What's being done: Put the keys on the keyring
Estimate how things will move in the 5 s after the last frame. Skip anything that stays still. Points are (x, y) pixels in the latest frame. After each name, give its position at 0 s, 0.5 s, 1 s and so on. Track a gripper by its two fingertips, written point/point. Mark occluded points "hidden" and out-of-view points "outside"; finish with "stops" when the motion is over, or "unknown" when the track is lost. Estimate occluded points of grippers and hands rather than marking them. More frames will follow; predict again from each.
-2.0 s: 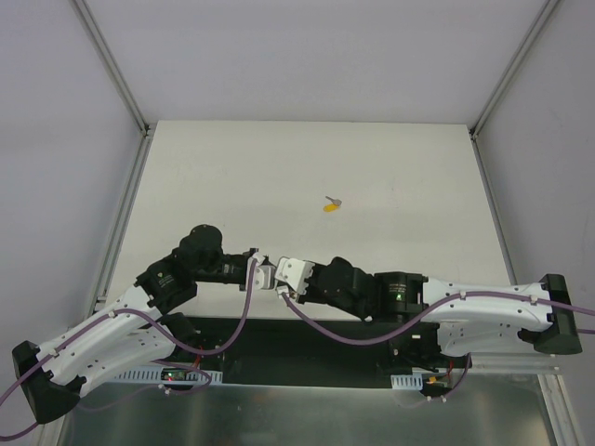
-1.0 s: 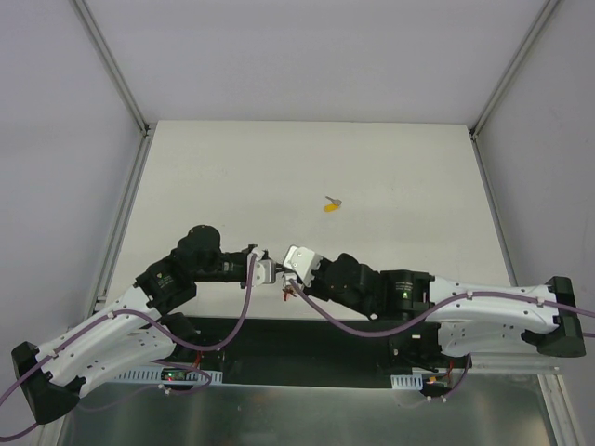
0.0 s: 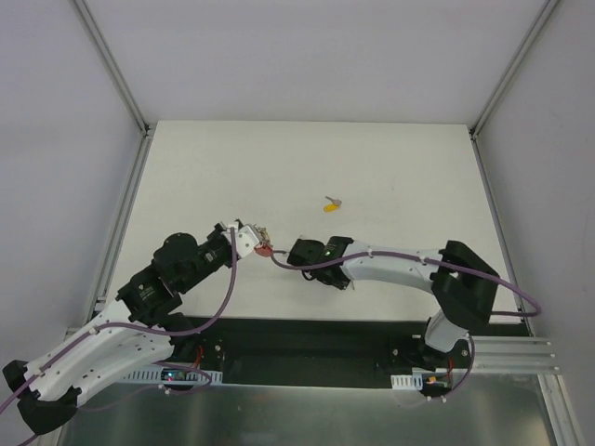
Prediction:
metal keyring holder with red handle: (260, 241) (245, 231) (251, 233) (252, 232) (250, 230) (251, 230) (253, 231) (255, 232) (255, 233) (258, 237) (278, 262)
silver key with yellow tag: (350, 282) (324, 281) (321, 281) (320, 280) (320, 278) (320, 278) (320, 278) (320, 278) (319, 278) (317, 276) (312, 276)
robot's left gripper: (251, 224)/(252, 225) (243, 217)/(244, 218) (243, 217)/(243, 217) (239, 215)/(240, 216) (236, 211)/(237, 211) (240, 212)/(240, 213) (242, 213)/(243, 214) (244, 214)/(244, 215) (245, 215)/(245, 216) (247, 217)/(247, 217) (271, 241)/(271, 242)
robot's right gripper: (350, 272)/(350, 272) (321, 271)/(321, 271) (316, 273)/(319, 267) (326, 283)/(336, 265) (327, 276)/(345, 256) (332, 272)/(345, 260) (322, 275)/(328, 269) (320, 272)/(324, 268) (320, 271)/(322, 268) (320, 269)/(320, 269) (314, 269)/(314, 269)

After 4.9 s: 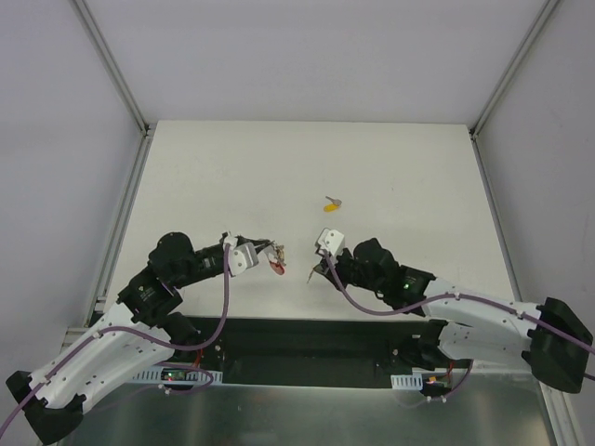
metal keyring holder with red handle: (276, 257) (290, 292) (290, 288) (290, 285) (291, 287) stops
silver key with yellow tag: (314, 273) (299, 297) (300, 296) (301, 296) hidden hidden hidden hidden hidden hidden hidden
robot's left gripper: (270, 239)/(270, 240) (289, 281)/(289, 282) (292, 278)/(292, 278) stops
robot's right gripper: (315, 268)/(315, 268) (308, 279)/(308, 279) (312, 285)/(312, 285) (307, 281)/(307, 281) stops

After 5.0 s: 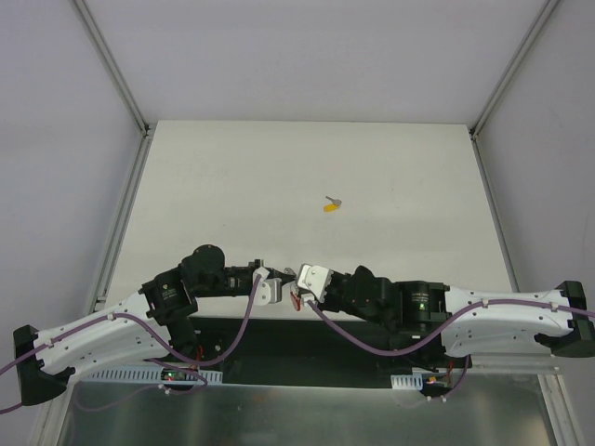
robot's left gripper: (296, 275)/(296, 276) (296, 275)/(296, 276) (296, 276)/(296, 276) (297, 276)/(297, 276) (297, 275)/(297, 276) (297, 275)/(297, 276) (297, 275)/(297, 276) (297, 275)/(297, 276) (298, 278)/(298, 279) (300, 288)/(300, 288) (299, 287)/(299, 288)

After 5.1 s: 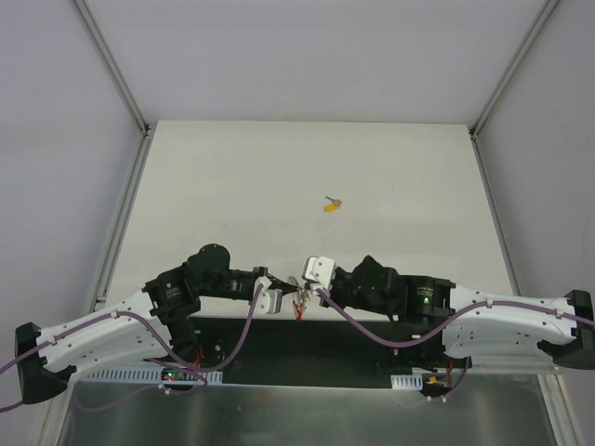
metal keyring holder with red handle: (298, 297) (297, 297) (300, 295) (304, 293) (308, 292) (308, 291) (312, 288) stops
silver key with yellow tag: (305, 294) (304, 293) (308, 290) (313, 290) (313, 293) (313, 292) (317, 289) (319, 290) (321, 288) (321, 287) (320, 283)
robot's left gripper: (299, 287)/(299, 288) (296, 286)/(296, 287) (297, 284)/(297, 284) (298, 281)/(298, 286) (304, 275)/(303, 287) (310, 271)/(311, 280) (314, 270)/(315, 278) stops
robot's right gripper: (306, 284)/(306, 284) (303, 284)/(303, 284) (305, 281)/(305, 281) (316, 277)/(316, 277) (315, 275)/(315, 275) (315, 275)/(315, 275) (317, 272)/(317, 272) (318, 273)/(318, 273) (318, 273)/(318, 273) (320, 273)/(320, 273) (328, 269)/(328, 269)

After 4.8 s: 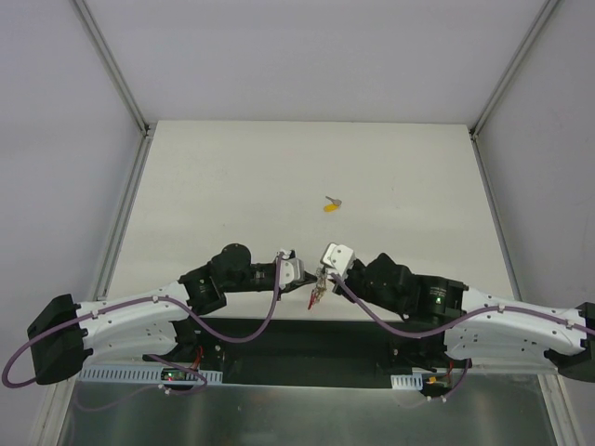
robot's right gripper: (325, 272)/(325, 272) (323, 268)/(323, 268) (322, 267)/(322, 267) (319, 268)/(319, 268) (317, 270)/(317, 270) (317, 272)/(317, 272) (316, 272)/(316, 272) (317, 273)/(317, 273) (319, 277)/(325, 266) (316, 284)/(322, 270) (319, 275)/(319, 275)

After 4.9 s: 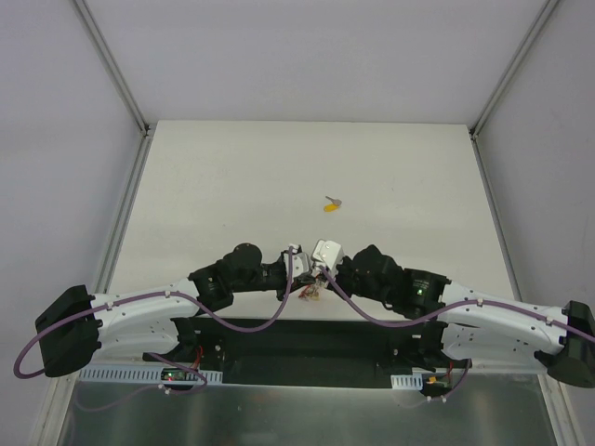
metal keyring holder with red handle: (311, 284) (311, 286) (312, 283) (313, 282) (315, 271) (313, 275) (313, 277) (313, 278) (314, 279) (314, 281) (310, 276)
robot's left gripper: (317, 279)/(317, 279) (316, 278)/(317, 279) (316, 278)/(316, 278) (316, 277)/(316, 278) (315, 274)/(317, 284) (315, 271)/(318, 283) (320, 266)/(322, 277) (322, 276)/(322, 281) (324, 277)/(324, 281) (324, 282)/(324, 283) (320, 275)/(320, 275)
robot's right gripper: (318, 275)/(318, 275) (324, 273)/(324, 273) (318, 274)/(318, 274) (319, 273)/(319, 273) (322, 273)/(322, 273) (322, 273)/(322, 273) (322, 273)/(322, 273) (322, 273)/(322, 273) (322, 273)/(322, 273) (322, 272)/(322, 271) (328, 270)/(339, 258)

